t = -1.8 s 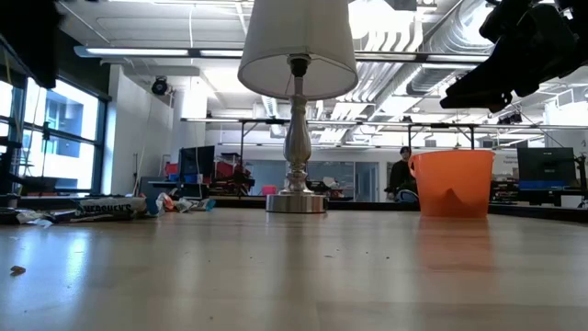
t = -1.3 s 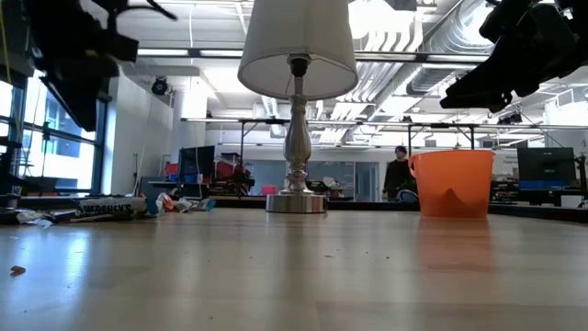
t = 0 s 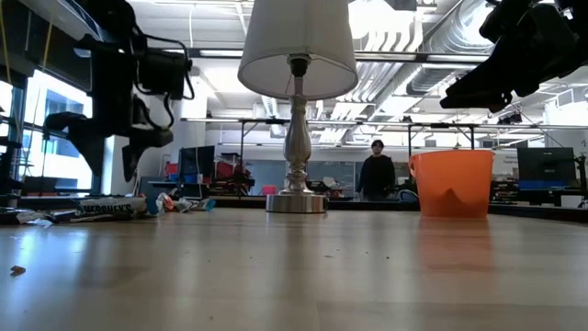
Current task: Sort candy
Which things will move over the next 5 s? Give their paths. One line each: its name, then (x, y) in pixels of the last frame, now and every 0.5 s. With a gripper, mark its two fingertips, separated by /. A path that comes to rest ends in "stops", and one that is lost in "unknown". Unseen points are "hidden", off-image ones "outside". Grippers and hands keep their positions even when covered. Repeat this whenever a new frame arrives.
orange candy packet: hidden hidden hidden hidden hidden (107, 179) (122, 117) (98, 72) (22, 20) hidden hidden
robot's left gripper: (99, 174)/(127, 179) (92, 185)/(120, 192) (83, 207)/(112, 210) (93, 206)/(108, 208) (99, 207)/(105, 208) (108, 180)/(113, 180) (124, 122)/(129, 121) (110, 79)/(115, 74) (8, 10)/(14, 3) outside outside

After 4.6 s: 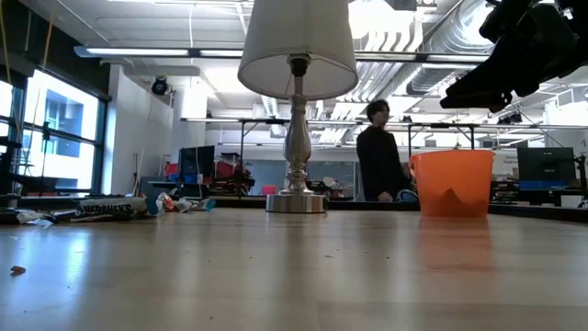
orange and white candy packet: (164, 203) (164, 203) (164, 203) (164, 203) (164, 203) (164, 203) (164, 203) (164, 203) (152, 195) (137, 188) (133, 192)
robot's left gripper: outside outside (36, 84)/(57, 86) (99, 157)/(128, 150) (115, 169)/(143, 165) (119, 197)/(146, 196) (115, 208)/(138, 209) (128, 208)/(130, 208) (132, 192)/(136, 191) (116, 191)/(120, 191) (117, 194)/(122, 193)

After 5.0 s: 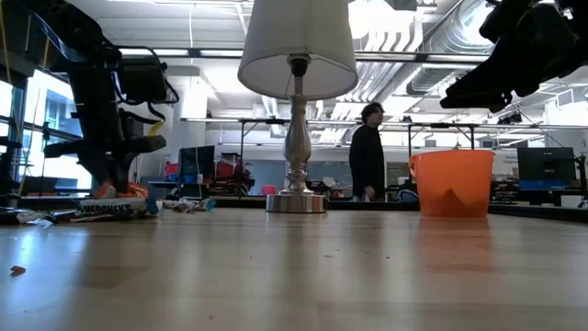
red-orange candy packet: (111, 192) (111, 192) (111, 195) (101, 202) (101, 202) (105, 168) (36, 100) hidden hidden hidden hidden
robot's left gripper: (117, 194)/(122, 193) (117, 194)/(122, 193) (113, 194)/(122, 194) (93, 208)/(102, 208) (101, 208)/(103, 208) (117, 176)/(120, 175) (36, 93)/(39, 91) outside outside outside (67, 122)/(78, 123)

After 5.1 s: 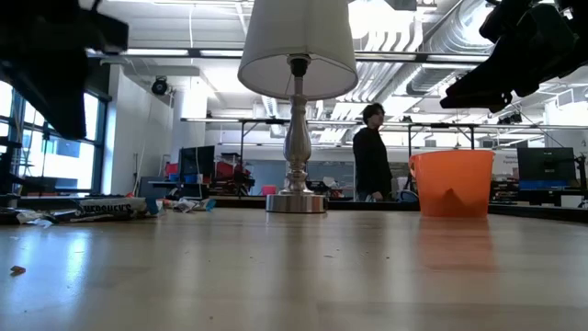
orange and white candy packet: (128, 202) (128, 202) (128, 202) (128, 202) (133, 202) (141, 201) (136, 198) (133, 170) (141, 120) (124, 87) hidden
robot's left gripper: (79, 138)/(91, 138) (126, 170)/(141, 171) (138, 186)/(153, 186) (127, 188)/(145, 190) (129, 209)/(145, 213) (133, 213)/(140, 214) (133, 208)/(137, 208) (134, 176)/(138, 176) (145, 132)/(149, 129) (134, 101)/(137, 96) (113, 67)/(117, 60)

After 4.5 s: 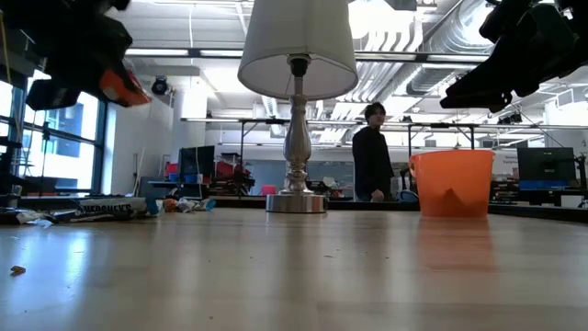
robot's left gripper: (134, 101)/(137, 96) (113, 67)/(117, 60) outside outside outside (46, 56)/(62, 52) (146, 149)/(157, 159) (172, 178)/(183, 185) (170, 187)/(184, 189) (168, 187)/(183, 189) (162, 198)/(179, 201)

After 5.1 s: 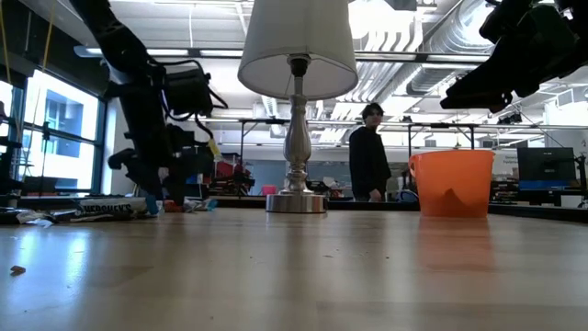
small orange wrapped candy: (172, 206) (170, 192) (169, 178) (167, 164) hidden hidden hidden hidden hidden hidden hidden
robot's left gripper: (163, 202)/(180, 204) (161, 209)/(173, 212) (167, 204)/(170, 204) (167, 157)/(171, 156) (128, 105)/(134, 98) outside outside outside outside (77, 102)/(93, 106) (101, 126)/(117, 137)

